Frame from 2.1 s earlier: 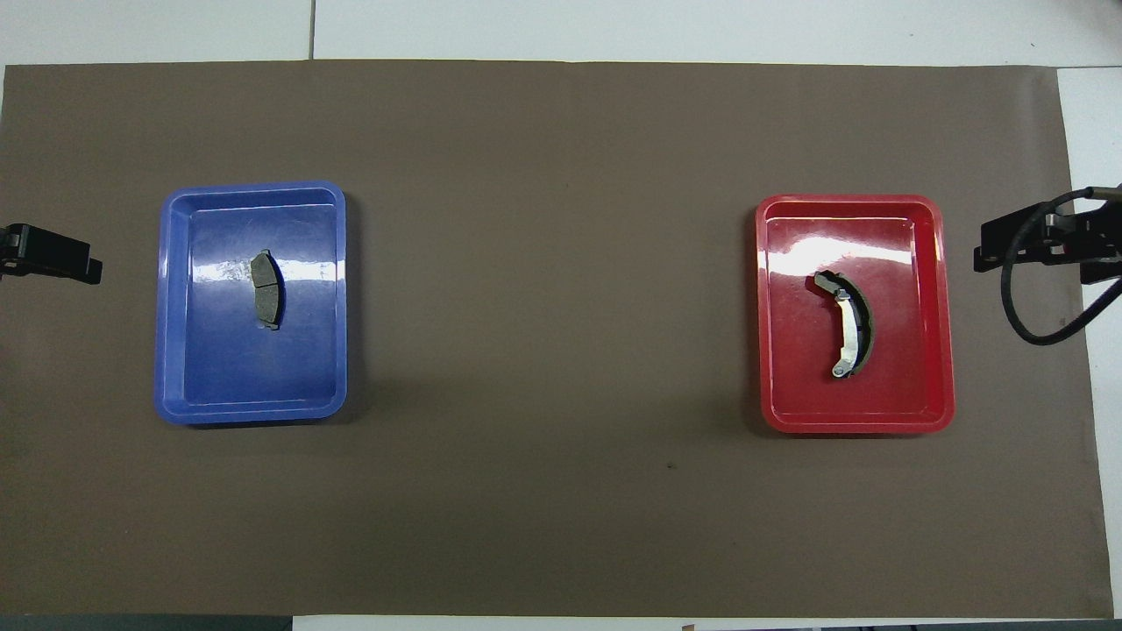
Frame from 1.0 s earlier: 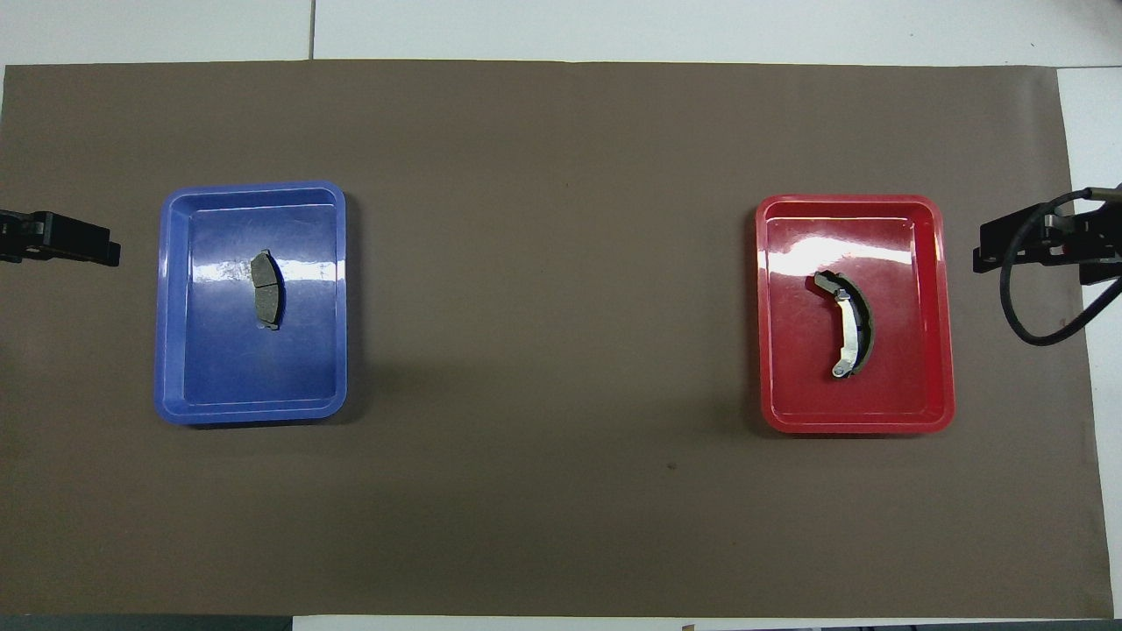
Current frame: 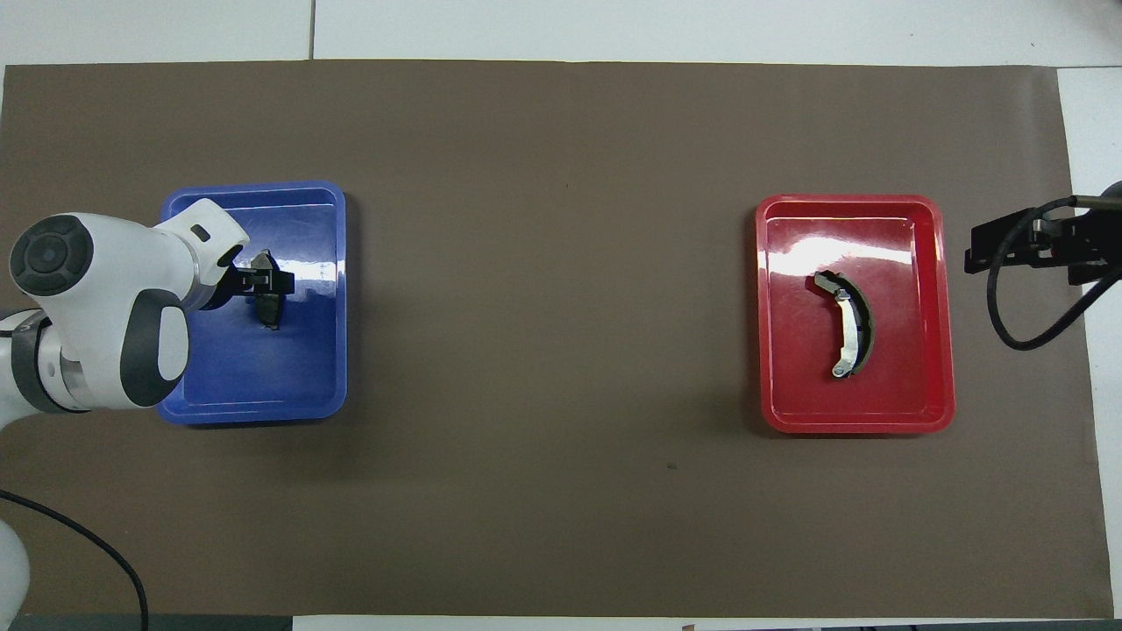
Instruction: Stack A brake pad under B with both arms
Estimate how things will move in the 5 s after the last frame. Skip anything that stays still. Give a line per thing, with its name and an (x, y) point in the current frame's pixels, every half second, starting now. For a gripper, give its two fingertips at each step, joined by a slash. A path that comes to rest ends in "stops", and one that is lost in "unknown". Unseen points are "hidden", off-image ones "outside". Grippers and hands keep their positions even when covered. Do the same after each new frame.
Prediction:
small flat grey brake pad: (266, 291) (266, 291) (277, 283) (366, 281) (490, 299) (531, 308) (538, 314) (538, 314) (538, 314) (538, 314) hidden
curved brake shoe with silver rib: (847, 323) (847, 323) (847, 323) (847, 323) (847, 323) (850, 315) (832, 302) (722, 289) (590, 307) (561, 311) (552, 313)
robot's left gripper: (278, 280)/(217, 282) (281, 282)/(231, 285) (267, 284)/(241, 284) (369, 270)/(341, 271) (501, 293)/(475, 293) (549, 307)/(521, 307) (525, 286)/(462, 287) (351, 278)/(278, 277) (154, 277)/(67, 277) (73, 271)/outside (86, 278)/outside
robot's right gripper: (1074, 271)/(975, 260) (970, 282)/(889, 280) (904, 298)/(838, 304) (890, 314)/(829, 321) (879, 316)/(827, 323) (864, 314)/(837, 318) (870, 290)/(841, 295) (736, 289)/(706, 291) (604, 302)/(575, 303) (580, 307)/(552, 308) (572, 307)/(544, 307)

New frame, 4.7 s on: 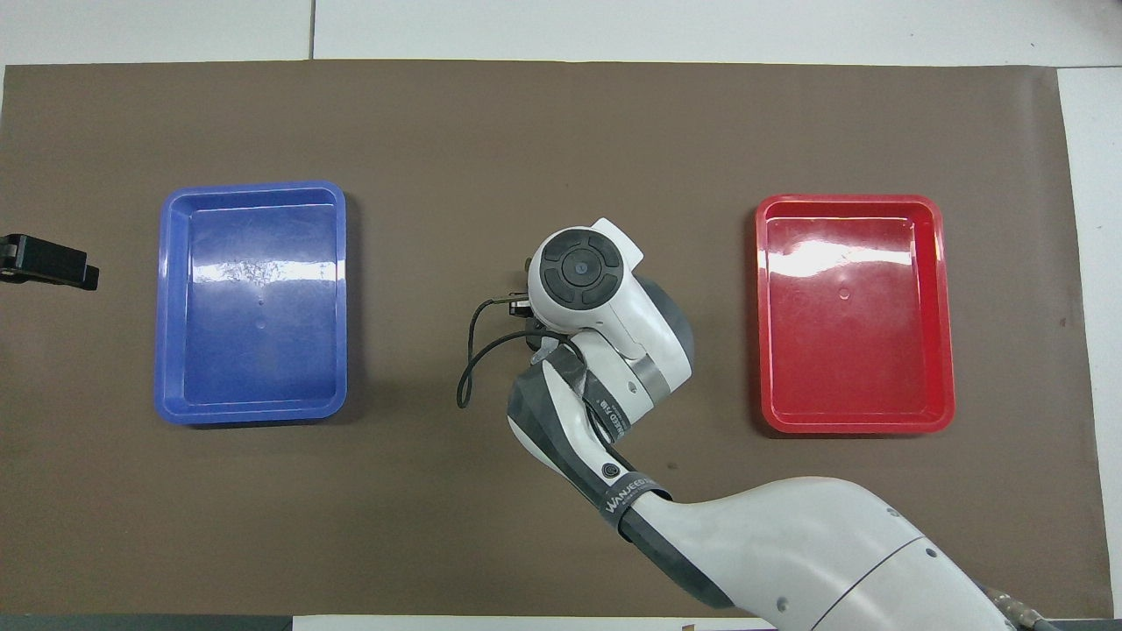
robot's right gripper: (576, 307)/(548, 308) (566, 309)/(539, 311) (569, 311)/(542, 312) (568, 310)/(541, 311) (580, 303)/(522, 303) (708, 231)/(637, 221) (896, 228)/(812, 220) (1034, 264)/(936, 245) (1108, 277)/(1003, 265) (1090, 279)/(987, 266) (1087, 280)/(985, 268)

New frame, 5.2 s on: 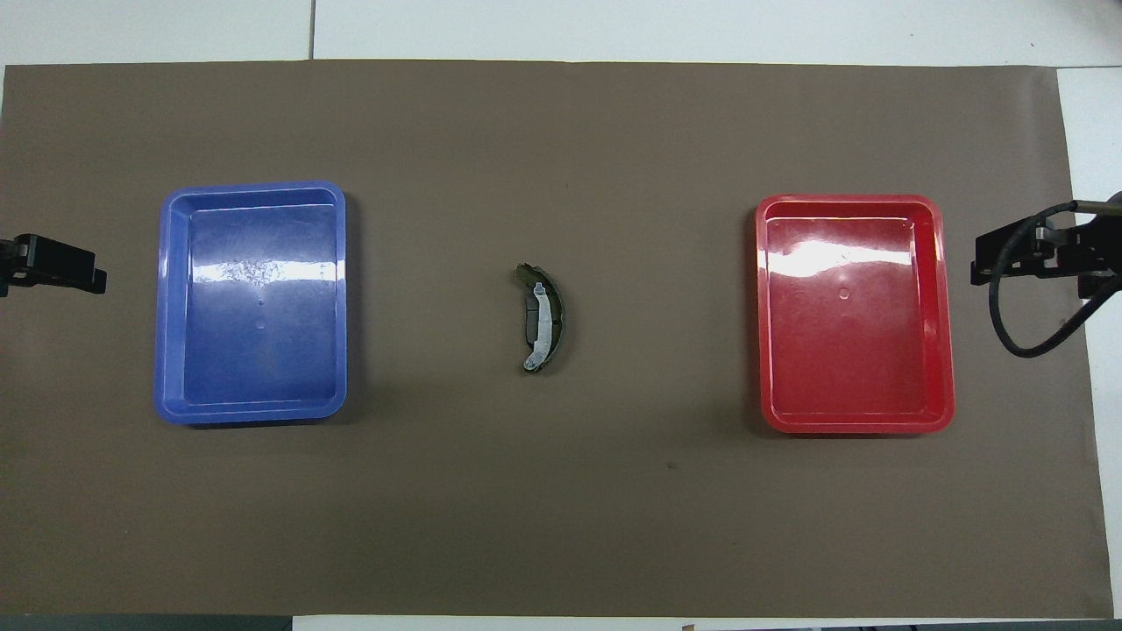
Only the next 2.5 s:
robot's right gripper: (1082, 286)/(980, 274) (1089, 284)/(986, 275) (1109, 288)/(1005, 281) (1105, 288)/(1001, 281) (1107, 271)/(1003, 265) (1107, 271)/(1003, 265)

